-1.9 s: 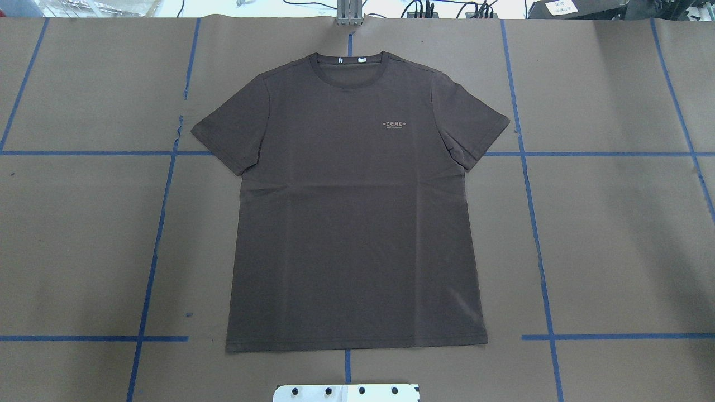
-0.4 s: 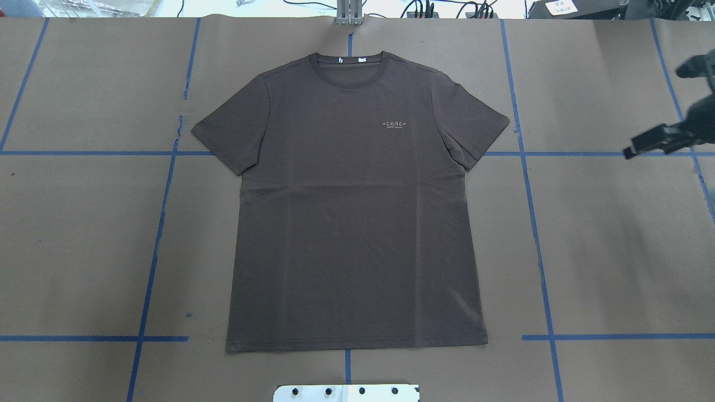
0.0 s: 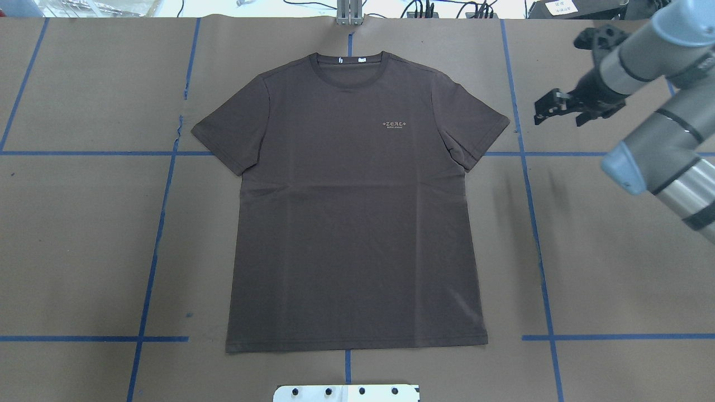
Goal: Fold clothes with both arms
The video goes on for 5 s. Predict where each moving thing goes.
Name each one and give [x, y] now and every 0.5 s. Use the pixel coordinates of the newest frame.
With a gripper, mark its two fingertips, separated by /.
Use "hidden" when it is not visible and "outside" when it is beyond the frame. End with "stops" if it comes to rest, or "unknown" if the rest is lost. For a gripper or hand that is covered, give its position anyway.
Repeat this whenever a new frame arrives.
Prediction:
robot's left gripper: outside outside outside outside outside outside outside outside outside outside [96, 133]/[135, 134]
robot's right gripper: [536, 122]/[574, 124] [500, 114]/[536, 117] [495, 122]/[522, 124] [495, 125]/[518, 126] [500, 126]/[511, 127] [491, 115]/[491, 115] [445, 114]/[446, 114] [423, 119]/[424, 119] [413, 119]/[426, 120] [429, 127]/[465, 132] [486, 150]/[522, 156]

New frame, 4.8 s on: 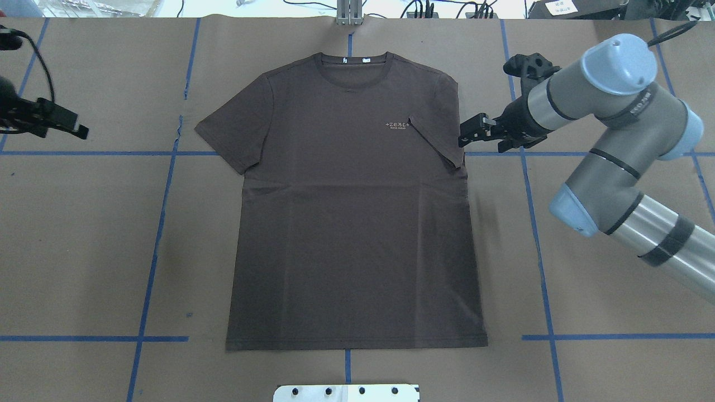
robot's left gripper: [51, 134]/[90, 136] [150, 125]/[189, 123] [180, 129]/[214, 126] [185, 132]/[214, 130] [194, 132]/[207, 132] [215, 120]/[217, 120] [227, 113]/[228, 113] [277, 127]/[279, 127] [294, 132]/[295, 132] [288, 115]/[289, 115] [285, 110]/[293, 107]
robot's right gripper: [463, 144]/[500, 150] [523, 152]/[559, 162] [534, 152]/[569, 162] [533, 149]/[568, 163] [532, 148]/[567, 162] [533, 147]/[567, 162] [535, 148]/[570, 163] [533, 144]/[568, 158] stops

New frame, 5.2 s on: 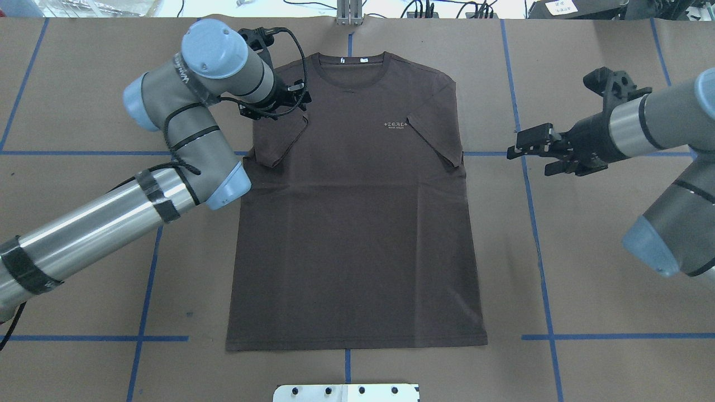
robot's left gripper: [277, 117]/[300, 110] [251, 153]/[280, 143] [233, 163]/[264, 154] [231, 165]/[262, 155] [230, 166]/[263, 155] [230, 165]/[262, 155] [235, 177]/[268, 162] [233, 291]/[266, 275] [221, 347]/[253, 333] [220, 352]/[250, 339] [218, 352]/[247, 340]
robot's right gripper: [510, 157]/[545, 172] [459, 249]/[496, 265] [451, 313]/[485, 331] [462, 334]/[492, 351] [471, 339]/[490, 349] [480, 343]/[483, 344] [480, 338]/[481, 339] stops

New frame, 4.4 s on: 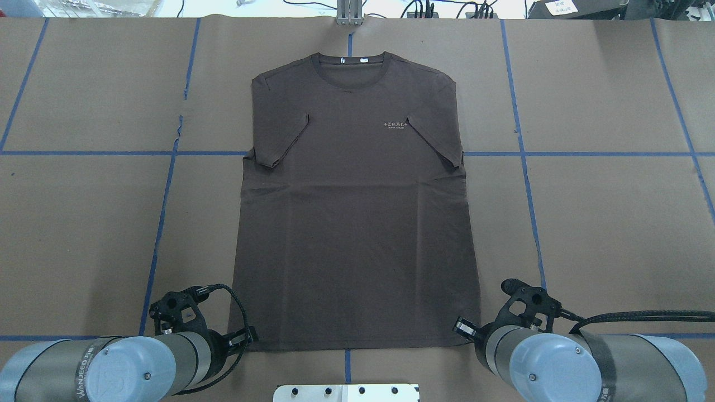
dark brown T-shirt: [354, 205] [354, 205] [354, 205] [354, 209] [353, 221] [352, 207] [350, 179] [349, 153] [349, 146] stops
robot's left gripper: [220, 352]/[251, 339] [218, 352]/[248, 340] [222, 350]/[242, 342] [235, 345]/[236, 345] [228, 359]/[229, 359] [243, 281]/[244, 280] [241, 175]/[241, 175] [228, 114]/[229, 113] [231, 101]/[232, 101] [236, 101]/[237, 100] [235, 97]/[249, 91]
robot's right gripper: [476, 337]/[477, 338] [476, 337]/[477, 337] [477, 336]/[478, 336] [477, 335]/[477, 336] [482, 345]/[483, 346] [459, 275]/[460, 275] [459, 183]/[460, 183] [458, 116]/[458, 116] [455, 88]/[456, 89] [450, 84]/[452, 84] [444, 90]/[458, 95]

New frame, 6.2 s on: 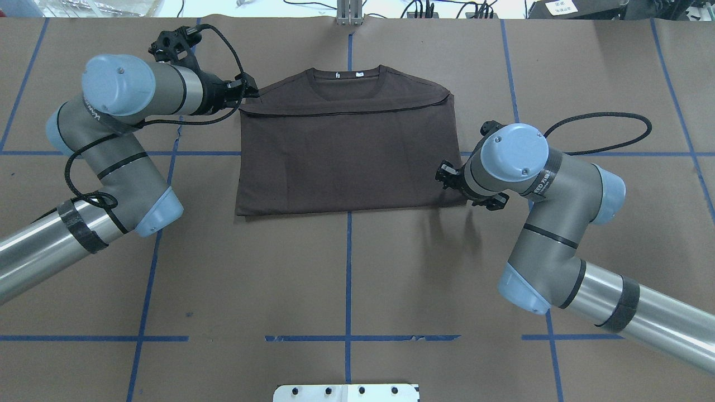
dark brown T-shirt: [350, 143] [350, 143] [351, 146] [373, 186] [399, 246] [418, 294] [418, 294] [418, 294] [418, 294] [418, 294] [407, 285]
robot's left gripper: [235, 103]/[256, 94] [235, 104]/[256, 94] [235, 103]/[256, 94] [239, 101]/[260, 91] [250, 103]/[270, 93] [255, 121]/[278, 107] [263, 225]/[287, 207] [263, 278]/[288, 260] [266, 286]/[290, 270] [272, 288]/[290, 276] [271, 265]/[272, 265]
robot's right gripper: [448, 188]/[475, 203] [451, 185]/[476, 199] [458, 194]/[461, 196] [460, 251]/[460, 251] [482, 380]/[483, 381] outside [465, 257]/[510, 283] [460, 194]/[500, 222] stops

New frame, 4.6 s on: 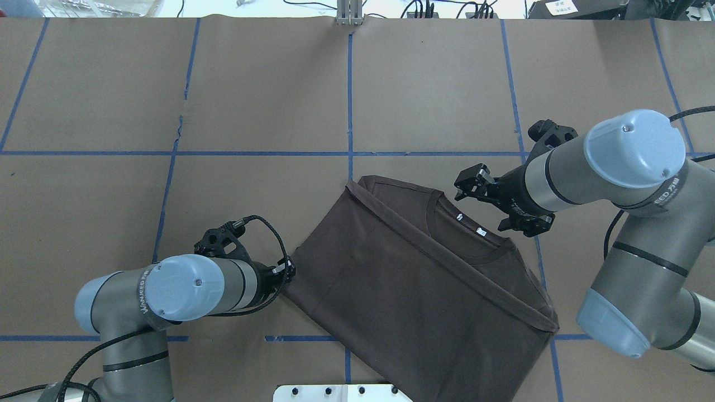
dark brown T-shirt: [418, 294] [403, 283] [370, 247] [348, 208] [342, 198] stops
robot's left gripper: [273, 287]/[289, 277] [268, 260]/[269, 260] [260, 162]/[261, 162] [278, 88]/[279, 88] [271, 96]/[291, 82] [253, 110]/[274, 96] stops
robot's right gripper: [459, 198]/[499, 226] [458, 197]/[497, 224] [453, 194]/[492, 221] [432, 188]/[471, 215] [395, 212]/[434, 234] [374, 268]/[417, 276] [368, 286]/[411, 287] [383, 292]/[426, 290] [443, 297]/[487, 288] [417, 281]/[460, 278] [391, 261]/[419, 277]

